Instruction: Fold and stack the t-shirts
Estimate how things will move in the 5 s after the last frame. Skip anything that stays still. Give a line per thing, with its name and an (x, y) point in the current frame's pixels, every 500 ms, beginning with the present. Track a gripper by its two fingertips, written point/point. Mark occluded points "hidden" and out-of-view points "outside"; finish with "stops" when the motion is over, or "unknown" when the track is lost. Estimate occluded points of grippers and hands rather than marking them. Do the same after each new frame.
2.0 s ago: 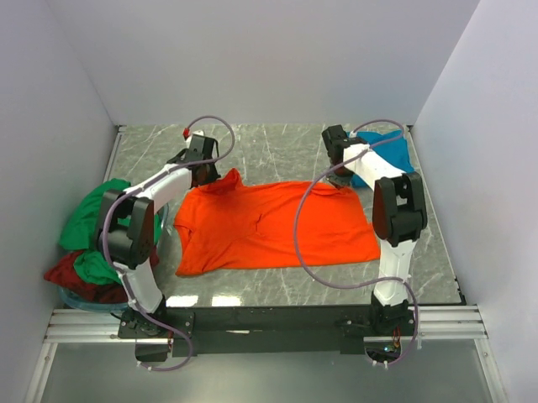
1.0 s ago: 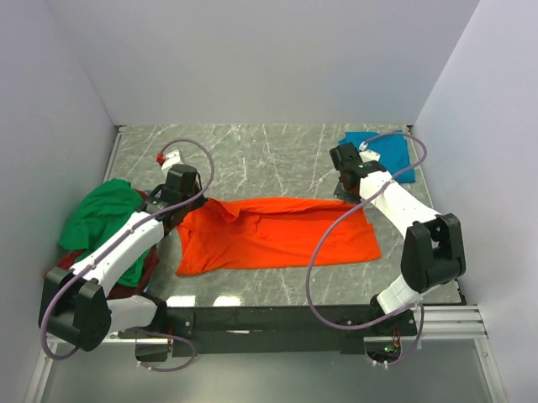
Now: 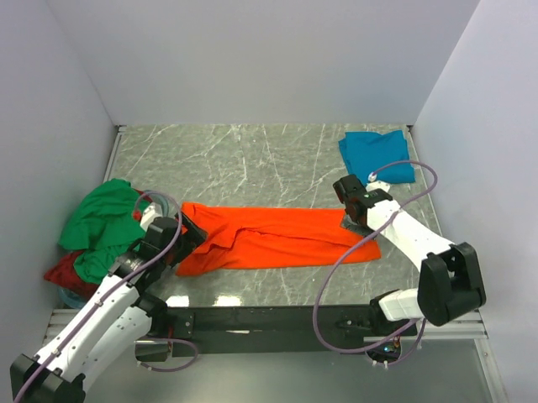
orange t-shirt: (276, 238) (276, 238) (276, 238) (276, 238) (276, 238) (275, 238) (273, 239) (272, 239) (274, 236) (281, 226) (286, 218)
robot's left gripper: (184, 251)/(205, 233) (204, 235)/(226, 220) (207, 247)/(230, 233) (206, 246)/(229, 232) (205, 246)/(228, 232) (204, 246)/(227, 231) (204, 246)/(227, 231) (199, 248)/(223, 233) (208, 237)/(232, 224) (240, 176)/(261, 164) (276, 160)/(295, 148)
robot's right gripper: (353, 229)/(370, 235) (342, 221)/(361, 228) (351, 229)/(365, 235) (355, 235)/(358, 237) (360, 225)/(360, 225) (363, 224)/(363, 224) (361, 217)/(372, 221) (338, 202)/(360, 212) (322, 220)/(343, 229) (300, 256)/(322, 261) (268, 296)/(290, 291)

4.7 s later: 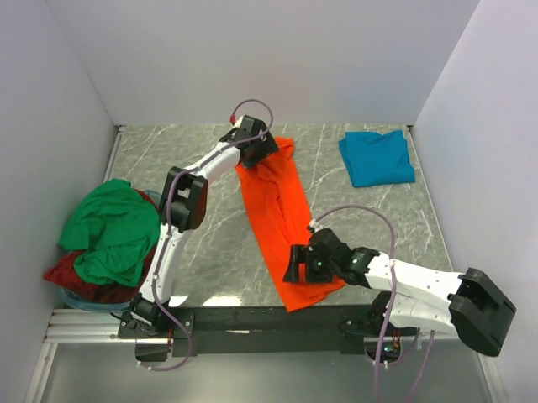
robot's left gripper: (257, 165)/(278, 153) (282, 154)/(300, 143) (277, 139)/(297, 129) (260, 206)/(286, 203) (249, 287)/(268, 284) (258, 295)/(266, 294) (256, 294)/(266, 292) (256, 288)/(267, 286) (263, 288)/(263, 288) (258, 290)/(258, 290) (254, 294)/(254, 294)
robot's right gripper: (284, 280)/(306, 280) (267, 301)/(290, 294) (283, 265)/(309, 262) (301, 274)/(326, 273) (303, 283)/(324, 281) (304, 285)/(322, 283) (306, 284)/(324, 282) (306, 284)/(323, 282) (311, 285)/(323, 285) (320, 290)/(323, 290) (323, 296)/(324, 296)

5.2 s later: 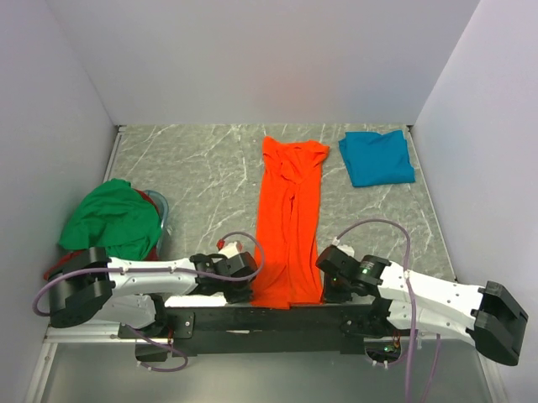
orange t-shirt: (290, 223) (290, 225) (290, 211) (290, 198) (290, 194) stops
robot's left gripper: (252, 298)/(252, 298) (252, 303)/(252, 303) (259, 246)/(259, 246) (265, 200)/(265, 200) (264, 192)/(264, 192) (250, 196)/(272, 188) (232, 218)/(256, 207) (216, 239)/(240, 227) (213, 241)/(236, 229) (220, 244)/(243, 232) (244, 241)/(259, 234)
robot's right gripper: (323, 300)/(324, 300) (321, 303)/(321, 303) (322, 257)/(322, 257) (326, 213)/(326, 213) (322, 201)/(322, 201) (313, 191)/(327, 194) (299, 206)/(319, 208) (266, 204)/(285, 203) (265, 191)/(284, 191) (279, 173)/(301, 173) (308, 231)/(330, 235)

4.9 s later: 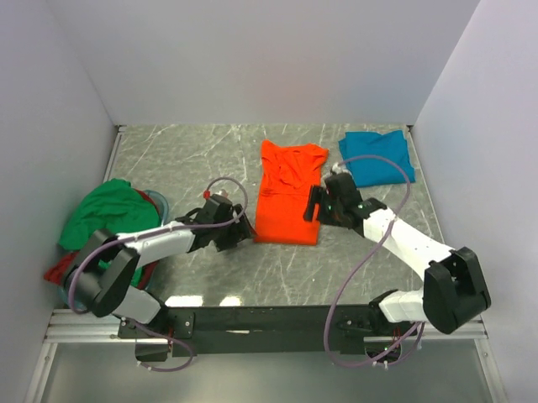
orange t-shirt: (290, 194) (290, 194) (290, 195) (285, 200) (277, 223) (278, 220) (278, 217) (278, 213) (279, 210) stops
robot's left gripper: (236, 243)/(256, 234) (255, 240)/(260, 238) (258, 238)/(258, 238) (250, 241)/(250, 241) (232, 237)/(232, 237) (236, 216)/(236, 216) (247, 189)/(247, 189) (257, 177)/(257, 176) (246, 177)/(269, 168) (220, 184)/(245, 172) (188, 220)/(212, 204)
robot's right gripper: (304, 215)/(326, 219) (307, 240)/(326, 243) (310, 244)/(318, 245) (307, 248)/(307, 248) (296, 266)/(296, 266) (303, 246)/(303, 246) (310, 221)/(310, 221) (315, 203)/(315, 203) (311, 181)/(328, 188) (301, 208)/(322, 213) (299, 211)/(316, 218)

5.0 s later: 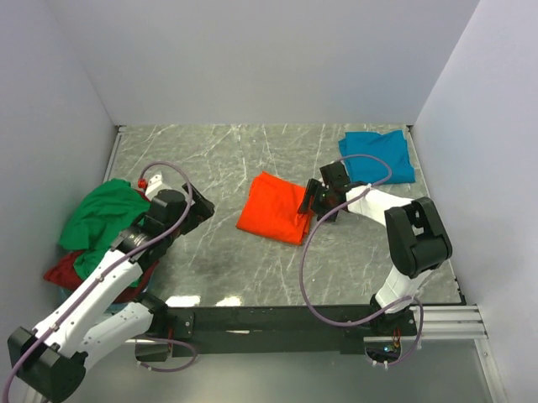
orange t-shirt: (278, 208) (277, 207) (291, 190) (324, 172) (351, 156) (361, 149) (370, 149) (374, 153) (378, 154) stops
robot's left gripper: (188, 220)/(212, 204) (182, 228)/(206, 211) (170, 231)/(194, 212) (162, 236)/(186, 216) (155, 241)/(179, 219) (154, 242)/(178, 220) (154, 242)/(178, 221) (154, 243)/(178, 222) (153, 243)/(178, 221) (152, 240)/(176, 218) (159, 236)/(182, 214)
robot's right gripper: (299, 211)/(316, 218) (301, 211)/(301, 211) (312, 177)/(312, 177) (346, 155)/(346, 155) (362, 137)/(362, 137) (369, 132)/(369, 132) (383, 129)/(383, 129) (390, 139)/(390, 139) (394, 140)/(414, 141) (385, 134)/(408, 140) (377, 151)/(401, 163)

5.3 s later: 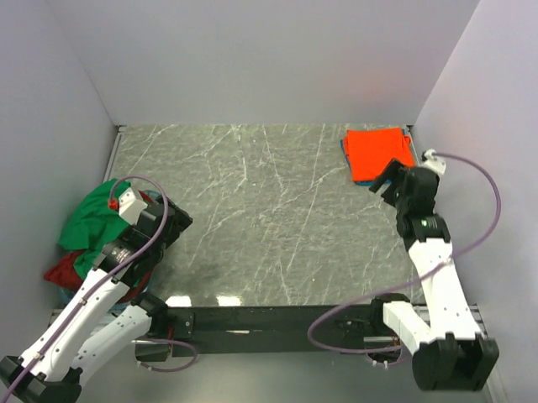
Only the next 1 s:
robot's left gripper: (162, 234)/(185, 213) (158, 243)/(178, 220) (154, 247)/(173, 222)
robot's right gripper: (377, 178)/(401, 192) (368, 214)/(389, 228) (369, 214)/(389, 230)

